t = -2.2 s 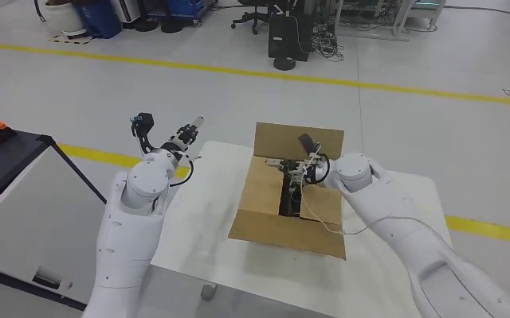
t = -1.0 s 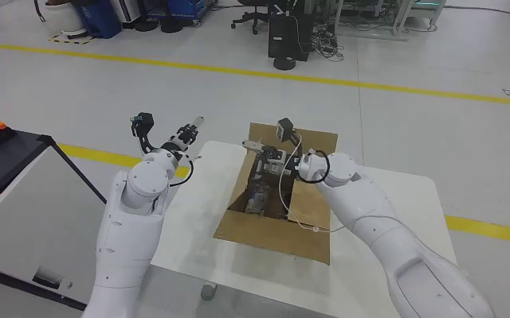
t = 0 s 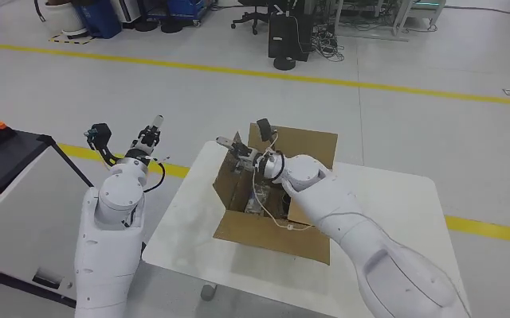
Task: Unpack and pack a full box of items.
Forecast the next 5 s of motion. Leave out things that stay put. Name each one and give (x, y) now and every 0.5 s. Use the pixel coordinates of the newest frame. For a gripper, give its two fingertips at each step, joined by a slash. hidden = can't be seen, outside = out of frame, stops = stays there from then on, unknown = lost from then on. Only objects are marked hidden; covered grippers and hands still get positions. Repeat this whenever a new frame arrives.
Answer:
cardboard box: (277, 193) (276, 193) (274, 192) (274, 192) (274, 192) (274, 192) (274, 192) (274, 192) (279, 194) (292, 203) (299, 204)
clear plastic water bottle: (257, 200) (257, 200) (257, 200) (257, 200) (257, 200) (257, 200) (257, 200) (257, 200) (260, 201) (278, 209) (280, 209)
small black cup: (289, 203) (289, 203) (289, 203) (289, 203) (289, 203) (289, 203) (289, 203) (289, 203) (292, 204) (303, 210) (302, 210)
left gripper: (161, 116)/(156, 135) (165, 116)/(159, 136) (170, 117)/(163, 136) (206, 118)/(195, 137) (242, 127)/(227, 144) (264, 146)/(247, 160) (286, 165)/(268, 175) (309, 177)/(291, 186) (330, 191)/(308, 197) (375, 203)/(347, 207) (397, 224)/(365, 226)
right gripper: (217, 140)/(234, 170) (212, 138)/(230, 169) (207, 136)/(225, 169) (265, 137)/(265, 167) (326, 142)/(309, 169) (370, 150)/(341, 177) (414, 158)/(373, 185) (441, 165)/(395, 190) (441, 165)/(395, 190) (441, 165)/(395, 190) (466, 166)/(412, 190)

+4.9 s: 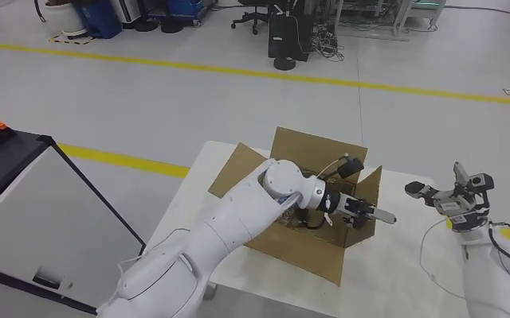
left gripper: (395, 220)/(363, 223) (404, 237)/(371, 238) (400, 217)/(369, 220) (396, 198)/(367, 201) (367, 190)/(343, 193) (349, 186)/(328, 190) (334, 185)/(315, 191) (310, 185)/(293, 199) (296, 193)/(283, 210) (286, 200)/(287, 214) (276, 206)/(295, 214)
right gripper: (457, 163)/(406, 188) (504, 177)/(439, 198) (493, 175)/(432, 197) (481, 173)/(425, 196) (466, 164)/(412, 190) (436, 163)/(395, 193) (403, 167)/(378, 200) stops

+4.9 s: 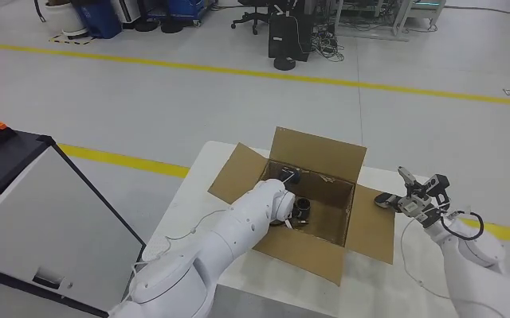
clear plastic water bottle: hidden hidden hidden (287, 201) (293, 192) (287, 192) (287, 192) (284, 184) (271, 177) (255, 174) (244, 174)
left gripper: (277, 206)/(296, 214) (275, 205)/(292, 213) (275, 203)/(290, 210) (277, 196)/(293, 202) (284, 188)/(300, 194) (274, 189)/(292, 200) (274, 189)/(292, 200) (270, 180)/(288, 192) (256, 173)/(275, 185) (240, 169)/(259, 182) (229, 170)/(248, 183)

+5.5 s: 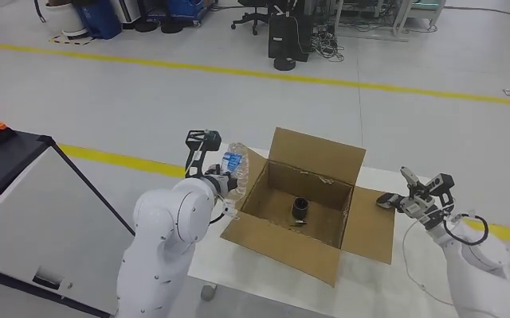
clear plastic water bottle: (233, 175) (205, 180) (187, 192) (188, 204) (188, 216) hidden hidden hidden hidden hidden (184, 227)
left gripper: (218, 172)/(237, 184) (189, 176)/(208, 188) (171, 189)/(192, 198) (173, 200)/(193, 207) (174, 210)/(195, 216) (174, 217)/(195, 221) (174, 220)/(194, 224) (173, 223)/(194, 226) (171, 223)/(197, 226) (165, 217)/(197, 221) (156, 200)/(190, 203)

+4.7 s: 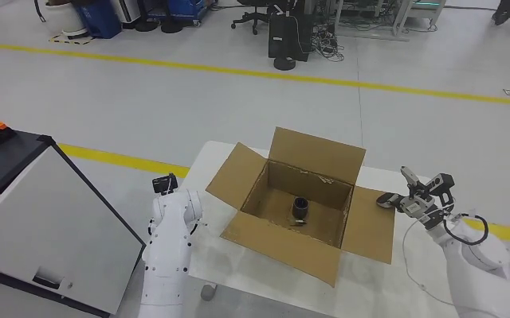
left gripper: (163, 214)/(196, 218) (151, 191)/(186, 192) (157, 190)/(191, 191) (162, 188)/(196, 189) (196, 180)/(229, 183) (230, 173)/(262, 178) (264, 165)/(296, 172) (264, 165)/(296, 172) (272, 173)/(303, 183) (284, 188)/(306, 204) (288, 196)/(304, 216)

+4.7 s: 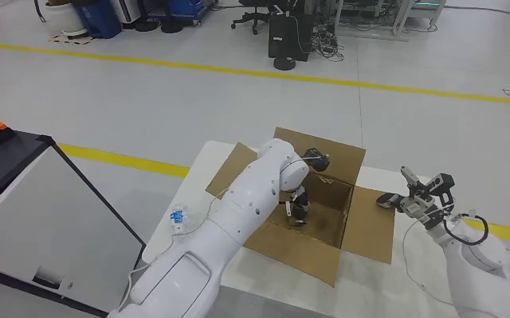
left gripper: (288, 194)/(305, 213) (288, 197)/(303, 218) (288, 200)/(302, 221) (289, 201)/(303, 222) (290, 202)/(306, 220) (288, 195)/(306, 211) (282, 183)/(300, 190) (280, 180)/(298, 186) (277, 173)/(296, 178) (292, 177)/(308, 177) (289, 177)/(305, 177)
right gripper: (402, 167)/(377, 200) (402, 167)/(377, 200) (402, 167)/(377, 200) (402, 167)/(377, 200) (402, 167)/(376, 200) (393, 171)/(372, 202) (373, 181)/(359, 204) (368, 183)/(357, 206) (352, 190)/(345, 212) stops

